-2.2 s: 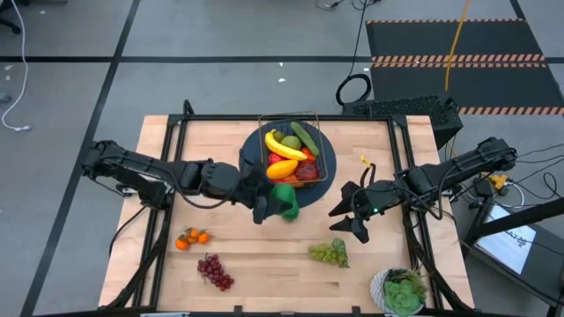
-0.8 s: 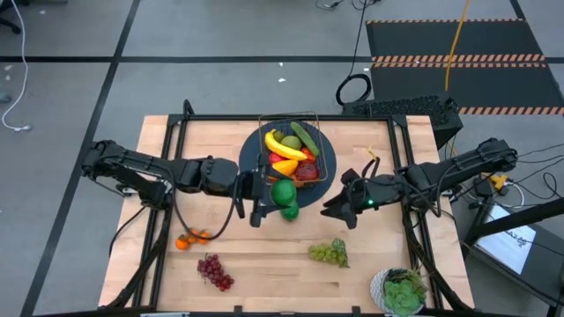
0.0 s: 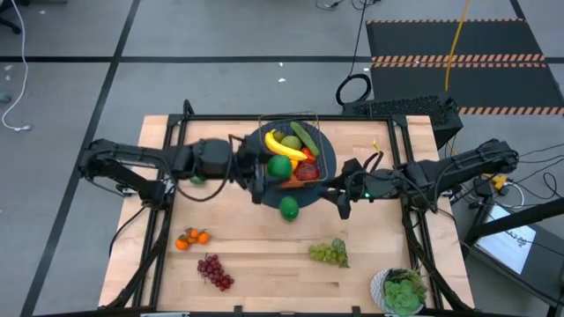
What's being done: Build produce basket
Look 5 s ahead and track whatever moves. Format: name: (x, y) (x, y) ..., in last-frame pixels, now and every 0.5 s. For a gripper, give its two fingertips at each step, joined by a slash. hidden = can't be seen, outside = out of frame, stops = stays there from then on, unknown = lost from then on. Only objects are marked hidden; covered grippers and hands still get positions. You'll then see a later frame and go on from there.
green avocado: (279, 167) (278, 124) (280, 118) (278, 121) (275, 127) stops
robot's left gripper: (287, 159)/(291, 178) (281, 119)/(289, 134) (283, 111)/(292, 124) (276, 114)/(286, 127) (271, 116)/(283, 132) (245, 115)/(256, 125) (224, 145)/(232, 155) (226, 188)/(231, 200) (230, 198)/(234, 210) stops
robot's right gripper: (318, 193)/(321, 185) (317, 175)/(322, 165) (326, 145)/(331, 135) (327, 149)/(331, 138) (329, 144)/(333, 134) (326, 151)/(331, 146) (309, 185)/(315, 178) (291, 213)/(299, 198) (284, 224)/(294, 205) (281, 217)/(295, 201) (281, 213)/(294, 198)

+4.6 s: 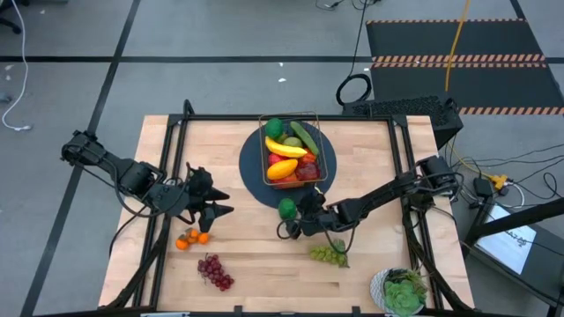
green avocado: (287, 210) (289, 208) (291, 208) (283, 213) (285, 198) (314, 146) (324, 135) (323, 138) (323, 140) (323, 144) (317, 151)
robot's left gripper: (230, 198)/(234, 210) (230, 198)/(234, 210) (230, 198)/(234, 209) (231, 195)/(235, 207) (232, 189)/(237, 201) (233, 182)/(239, 193) (234, 174)/(241, 184) (234, 172)/(241, 182) (233, 172)/(241, 181) (233, 172)/(241, 181) (230, 163)/(238, 172)
robot's right gripper: (282, 216)/(295, 200) (282, 213)/(295, 198) (284, 210)/(296, 199) (274, 216)/(283, 205) (279, 200)/(284, 187) (307, 152)/(314, 133) (316, 143)/(327, 120) (315, 149)/(323, 125) (314, 150)/(323, 126) (313, 145)/(325, 133) (303, 155)/(316, 147)

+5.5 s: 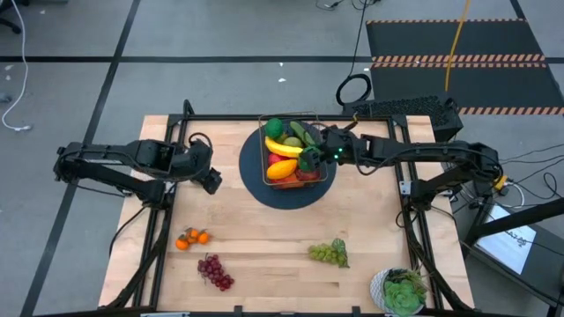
small green lime: hidden hidden hidden (197, 178) (196, 178) (196, 178) (216, 161) (237, 135) (250, 106) (259, 95) (264, 94)
robot's left gripper: (210, 164)/(221, 173) (194, 164)/(205, 174) (190, 167)/(200, 183) (202, 166)/(200, 185) (198, 171)/(195, 186) (197, 174)/(195, 186) (198, 167)/(198, 178) (235, 132)/(239, 143) (251, 102)/(257, 107) (262, 100)/(266, 94) (266, 100)/(268, 92)
robot's right gripper: (300, 154)/(315, 147) (303, 125)/(316, 119) (302, 128)/(315, 122) (301, 132)/(313, 126) (300, 134)/(312, 127) (300, 134)/(312, 128) (300, 133)/(312, 128) (301, 136)/(313, 127) (308, 142)/(318, 125) (318, 143)/(327, 123) (320, 143)/(328, 122)

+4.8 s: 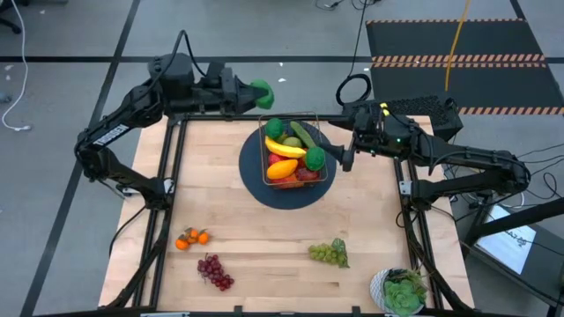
small green lime: (263, 94) (266, 95) (269, 95) (272, 103) (273, 136) (274, 159) stops
robot's left gripper: (265, 99)/(268, 92) (266, 99)/(268, 92) (264, 91)/(268, 95) (277, 102)/(282, 114) (268, 148)/(274, 159) (251, 145)/(262, 160) (220, 178)/(228, 188) (187, 210)/(199, 218) (180, 224)/(192, 232) (183, 230)/(194, 238) (187, 231)/(195, 237)
robot's right gripper: (320, 143)/(328, 122) (319, 148)/(326, 128) (320, 156)/(323, 138) (320, 155)/(323, 139) (320, 152)/(324, 139) (320, 145)/(326, 134) (320, 143)/(327, 132) (320, 144)/(327, 131) (320, 153)/(324, 137) stops

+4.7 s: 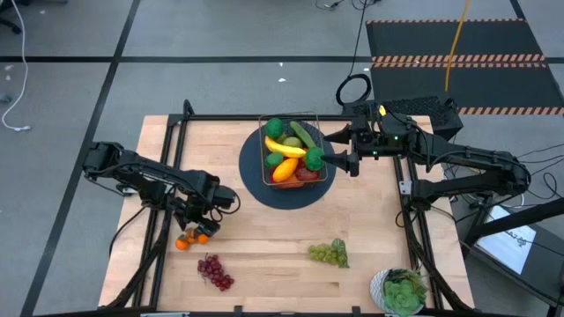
cluster of small oranges: (191, 239) (191, 239) (191, 239) (191, 239) (197, 235) (210, 224) (236, 195) (254, 163) (262, 139) (271, 114) (275, 102)
robot's left gripper: (183, 231)/(194, 239) (188, 232)/(194, 236) (188, 232)/(193, 236) (187, 232)/(192, 236) (190, 234)/(190, 235) (200, 228)/(200, 229) (228, 190)/(229, 190) (250, 144)/(250, 144) (251, 110)/(251, 110) (254, 107)/(254, 107) (257, 96)/(257, 97)
robot's right gripper: (321, 156)/(324, 139) (321, 156)/(324, 139) (321, 158)/(323, 141) (321, 158)/(323, 141) (321, 158)/(323, 141) (324, 157)/(326, 139) (324, 157)/(326, 139) (324, 157)/(326, 139) (324, 147)/(326, 138) (325, 143)/(325, 141) (325, 142)/(325, 142)

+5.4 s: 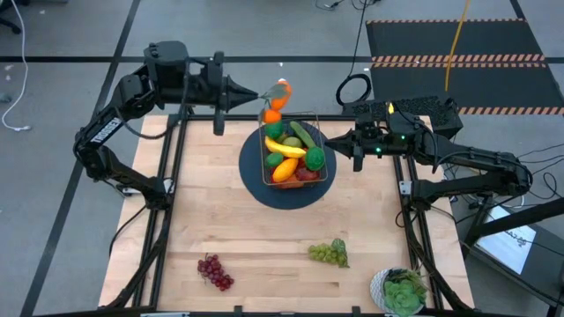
cluster of small oranges: (276, 101) (277, 97) (294, 97) (303, 103) (298, 115) (293, 125) stops
robot's left gripper: (257, 96)/(257, 97) (257, 91)/(257, 91) (269, 78)/(269, 78) (301, 104)/(301, 104) (304, 115)/(305, 116) (299, 111)/(304, 115) (262, 141)/(267, 146) (238, 197)/(244, 203) (217, 231)/(223, 236) (206, 246)/(215, 251) (201, 251)/(211, 255)
robot's right gripper: (325, 142)/(325, 142) (325, 139)/(325, 139) (331, 132)/(331, 132) (349, 136)/(349, 136) (357, 137)/(357, 137) (356, 137)/(356, 137) (349, 138)/(349, 138) (336, 155)/(336, 155) (325, 179)/(325, 179) (325, 197)/(325, 197) (326, 200)/(326, 200)

